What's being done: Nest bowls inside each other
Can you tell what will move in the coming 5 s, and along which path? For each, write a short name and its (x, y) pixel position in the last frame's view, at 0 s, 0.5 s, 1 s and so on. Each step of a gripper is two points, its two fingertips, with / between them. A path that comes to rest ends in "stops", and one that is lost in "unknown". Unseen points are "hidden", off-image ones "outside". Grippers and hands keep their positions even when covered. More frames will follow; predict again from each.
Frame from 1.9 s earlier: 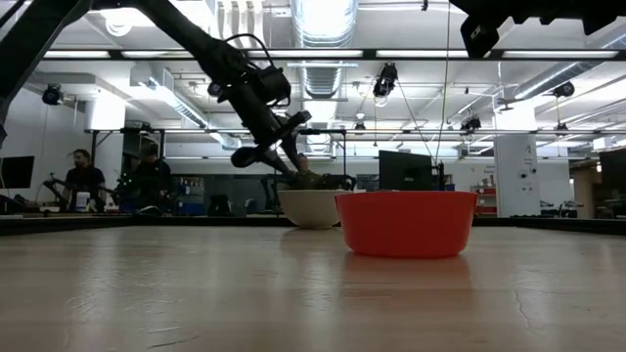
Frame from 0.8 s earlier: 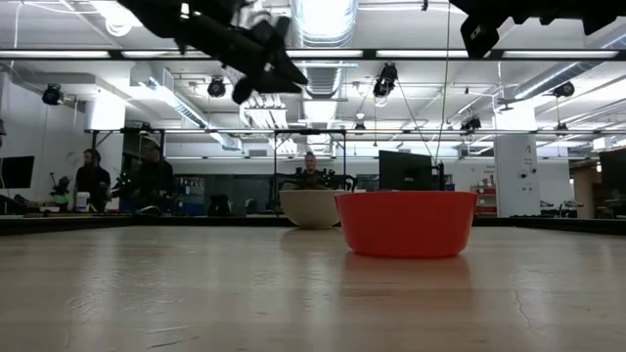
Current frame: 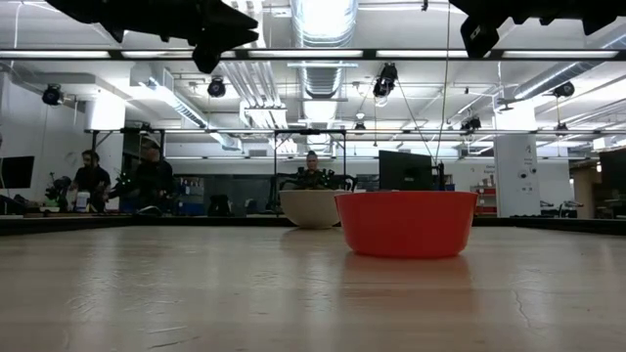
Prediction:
robot's right gripper: outside outside outside outside outside (434, 16)/(429, 35) (433, 44)/(433, 63) (425, 85)/(427, 102) (441, 123)/(445, 137) (427, 118)/(434, 139) (438, 142)/(445, 164)

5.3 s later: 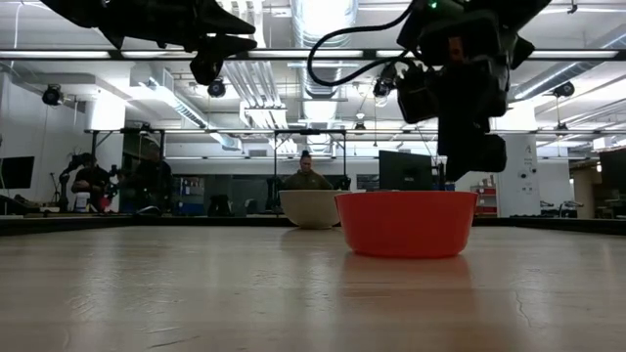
red bowl: (406, 224) (406, 224) (406, 224) (406, 224) (401, 224) (398, 224) (395, 224) (394, 224) (394, 224) (421, 224) (453, 215)
robot's right gripper: (449, 151)/(455, 174) (454, 163)/(461, 186) (466, 168)/(473, 191) (471, 181)/(479, 206) (463, 177)/(469, 197) (468, 188)/(469, 191) (469, 190)/(469, 190) (448, 168)/(448, 168) (436, 144)/(438, 160) (453, 187)/(458, 208) (461, 191)/(468, 212)

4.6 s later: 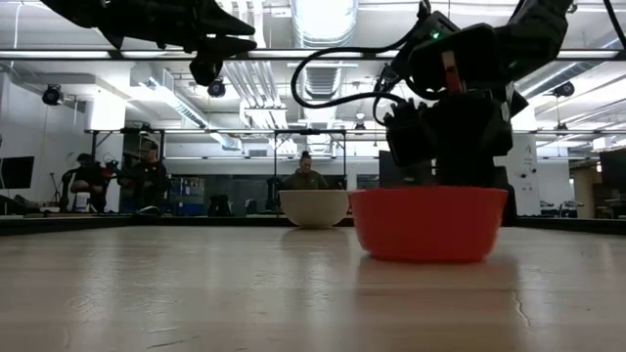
red bowl: (427, 224) (459, 212) (469, 215) (473, 220) (475, 224) (475, 224) (475, 224) (463, 183) (451, 142) (424, 98) (380, 67)
robot's right gripper: (451, 183)/(457, 204) (465, 197)/(472, 218) (465, 189)/(471, 204) (466, 171)/(472, 184) (484, 189)/(492, 201) (494, 193)/(501, 205) (491, 196)/(499, 208) (504, 226)/(506, 230) (488, 209)/(489, 209) (423, 132)/(423, 132) (386, 110)/(386, 110)

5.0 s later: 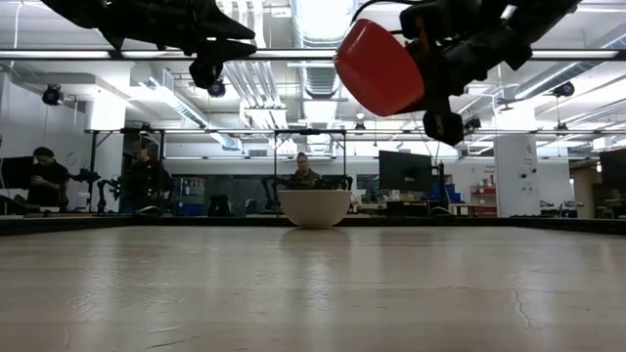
red bowl: (380, 67) (343, 94) (333, 100) (336, 118) (325, 138) (316, 155) (316, 161) (316, 166) (316, 171) (316, 163) (314, 140)
robot's right gripper: (386, 110)/(386, 110) (358, 124)/(358, 124) (347, 118)/(347, 118) (346, 135)/(346, 135) (328, 151)/(328, 151) (332, 164)/(332, 164) (334, 172)/(334, 172) (333, 171)/(333, 171) (331, 170)/(334, 172) (332, 166)/(334, 168) (327, 141)/(329, 143)

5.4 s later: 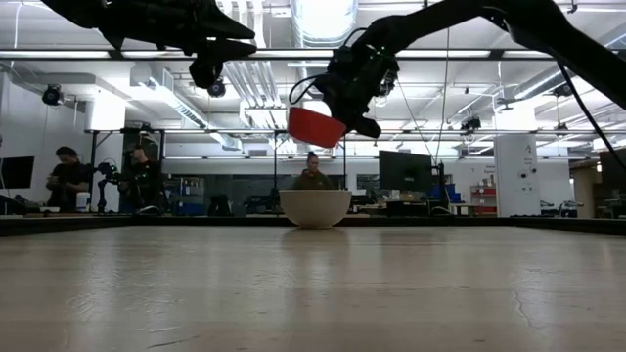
red bowl: (316, 127) (312, 103) (313, 93) (322, 104) (329, 116) (325, 134) (322, 152) (320, 167) (321, 172) (321, 175) (319, 179)
robot's right gripper: (330, 141)/(330, 141) (327, 120)/(327, 120) (322, 101)/(322, 101) (341, 96)/(341, 96) (341, 131)/(341, 131) (339, 151)/(339, 151) (335, 163)/(335, 163) (332, 176)/(332, 176) (337, 183)/(337, 183) stops

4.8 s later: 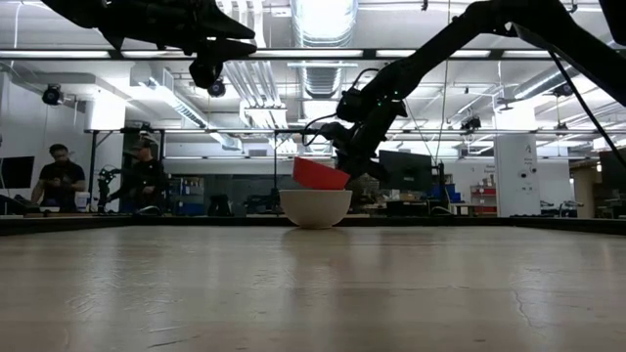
red bowl: (321, 175) (316, 185) (318, 188) (318, 189) (319, 190) (319, 192) (318, 197) (316, 202) stops
robot's right gripper: (336, 186)/(336, 187) (332, 183)/(336, 186) (331, 178)/(337, 182) (331, 172)/(337, 178) (336, 162)/(342, 168) (339, 169)/(346, 174) (339, 171)/(346, 175) (342, 173)/(349, 177) (336, 148)/(339, 151) (335, 107)/(335, 107) (335, 48)/(335, 48)

